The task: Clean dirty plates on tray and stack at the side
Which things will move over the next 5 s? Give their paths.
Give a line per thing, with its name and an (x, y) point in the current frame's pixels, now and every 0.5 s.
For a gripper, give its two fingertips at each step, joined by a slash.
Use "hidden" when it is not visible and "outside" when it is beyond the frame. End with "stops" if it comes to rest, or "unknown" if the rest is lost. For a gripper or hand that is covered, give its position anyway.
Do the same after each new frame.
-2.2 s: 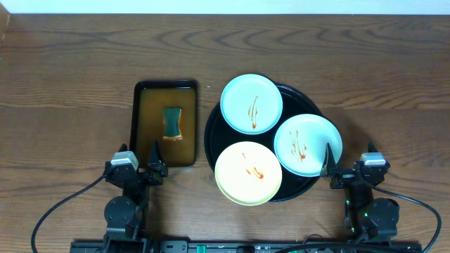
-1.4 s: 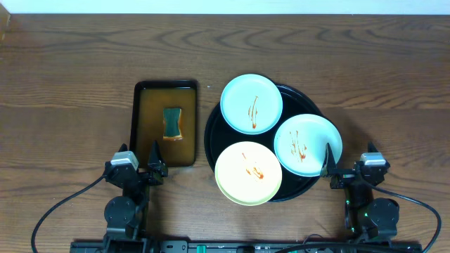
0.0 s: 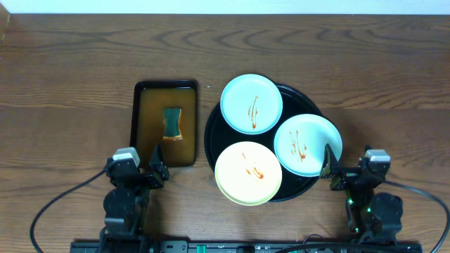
green and orange sponge: (172, 124) (172, 124) (172, 124) (172, 124) (172, 124) (172, 124) (172, 124) (172, 124) (171, 124) (177, 120) (184, 116)
robot's left gripper: (129, 149)/(157, 145) (129, 140)/(158, 135) (132, 141)/(160, 136) (134, 125)/(163, 121) (147, 122)/(172, 118) (155, 129)/(176, 127) (156, 127)/(175, 125) (157, 124)/(176, 122) (167, 123)/(170, 122) (170, 117)/(171, 117) (186, 115)/(187, 115)
robot's right gripper: (327, 145)/(363, 146) (314, 141)/(348, 141) (301, 142)/(333, 142) (281, 162)/(301, 162) (276, 175)/(295, 177) (279, 178)/(293, 181) (275, 177)/(286, 178) (276, 176)/(284, 177) (277, 173)/(281, 173) (279, 169)/(279, 169) (277, 166)/(277, 166)

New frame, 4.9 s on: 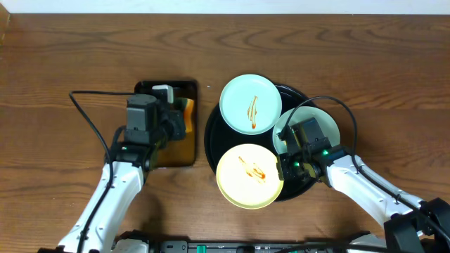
green and orange sponge: (184, 115) (185, 119) (186, 122) (189, 125) (196, 127) (197, 113) (199, 108) (217, 119) (239, 137) (256, 158) (265, 172)
robot's left gripper: (181, 114)/(182, 114) (180, 113)/(182, 113) (174, 113)/(176, 113) (188, 125)/(190, 125) (194, 127)/(196, 127) (193, 111)/(194, 111) (194, 106)/(195, 106) (215, 116)/(217, 117) (230, 132)/(232, 133) (254, 163)/(255, 162) (265, 172)/(266, 171)

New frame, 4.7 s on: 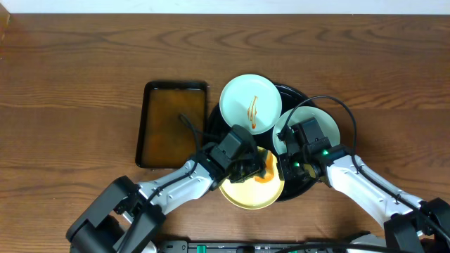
green and orange sponge: (263, 167) (266, 175) (251, 165) (234, 162) (220, 135) (176, 126) stops
yellow plate: (251, 177) (252, 179) (249, 177) (248, 176) (249, 177) (251, 179) (252, 166) (261, 149) (272, 130) (268, 108) (268, 103)
robot's left gripper: (263, 165)/(264, 164) (263, 176)/(265, 175) (251, 164)/(252, 163) (230, 160)/(231, 160) (214, 136)/(215, 135) (175, 128)/(176, 128) stops
robot's right gripper: (277, 166)/(277, 166) (278, 168)/(278, 168) (277, 168)/(277, 168) (277, 168)/(277, 168) (278, 169)/(278, 169) (279, 176)/(280, 175) (278, 159)/(278, 159) (290, 125)/(290, 125) (298, 107)/(298, 107) (284, 98)/(284, 98) (287, 95)/(287, 95)

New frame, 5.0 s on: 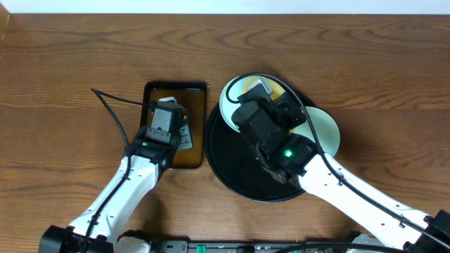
green and orange sponge: (178, 127) (178, 127) (178, 127) (178, 127) (178, 127) (178, 127) (178, 127) (178, 127) (202, 134) (244, 145) (277, 156)
yellow plate: (268, 103) (311, 84) (356, 102) (391, 115) (381, 115) stops
light blue plate: (306, 137) (306, 137) (306, 137) (306, 137) (306, 137) (306, 137) (306, 137) (302, 140) (294, 146) (286, 153) (279, 159)
robot's left gripper: (176, 130)/(177, 129) (176, 130)/(177, 129) (176, 130)/(177, 129) (176, 130)/(177, 129) (176, 130)/(177, 129) (176, 129)/(177, 129) (176, 129)/(177, 129) (176, 129)/(177, 129) (183, 126)/(184, 126) (238, 124)/(239, 124) (275, 156)/(276, 156)
robot's right gripper: (287, 95)/(287, 95) (342, 82)/(342, 82) (423, 112)/(423, 112) (417, 129)/(418, 130) (357, 128)/(368, 135) (330, 132)/(343, 136) (332, 133)/(344, 136) (332, 141)/(334, 142) (327, 148)/(327, 148) (315, 152)/(315, 152) (308, 158)/(308, 158)

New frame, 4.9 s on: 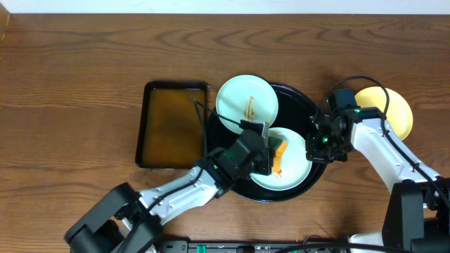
green and orange sponge: (276, 155) (278, 160) (279, 166) (281, 165) (266, 156) (252, 153) hidden hidden hidden hidden hidden
light blue plate: (279, 159) (276, 159) (273, 159) (273, 159) (272, 158) (272, 158) (272, 158) (271, 158) (269, 157) (266, 152) (275, 142)
robot's left gripper: (271, 149)/(272, 150) (277, 163)/(278, 163) (276, 164)/(277, 164) (280, 166)/(282, 166) (261, 152)/(263, 151) (243, 149)/(244, 149) (235, 138)/(237, 138) (202, 127)/(204, 127) (181, 129)/(182, 129) (173, 130)/(174, 130) (173, 130)/(174, 130)
robot's right gripper: (308, 157)/(308, 157) (302, 161)/(302, 161) (302, 160)/(302, 160) (303, 160)/(303, 160) (302, 162)/(302, 162) (301, 163)/(301, 163) (301, 163)/(301, 163) (299, 158)/(303, 158) (296, 155)/(296, 155) (294, 153)/(294, 153) (303, 134)/(303, 134)

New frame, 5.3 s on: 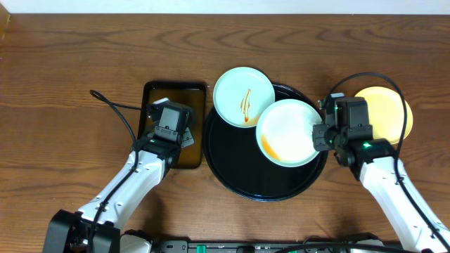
light blue plate: (290, 133) (298, 126) (301, 118) (322, 109) (357, 100) (385, 109) (382, 115) stops
light blue plate: (244, 97) (244, 97) (244, 97) (244, 97) (244, 97) (244, 97) (244, 97) (244, 97) (243, 97) (241, 103) (246, 117)
robot's right gripper: (321, 127)/(321, 127) (332, 115)/(332, 115) (323, 105)/(323, 105) (331, 98)/(331, 98) (387, 104)/(387, 104) (419, 122)/(419, 122) (369, 97)/(386, 105) (296, 86)/(316, 83) (269, 96)/(283, 94) (268, 104)/(270, 104) (274, 116)/(274, 116)

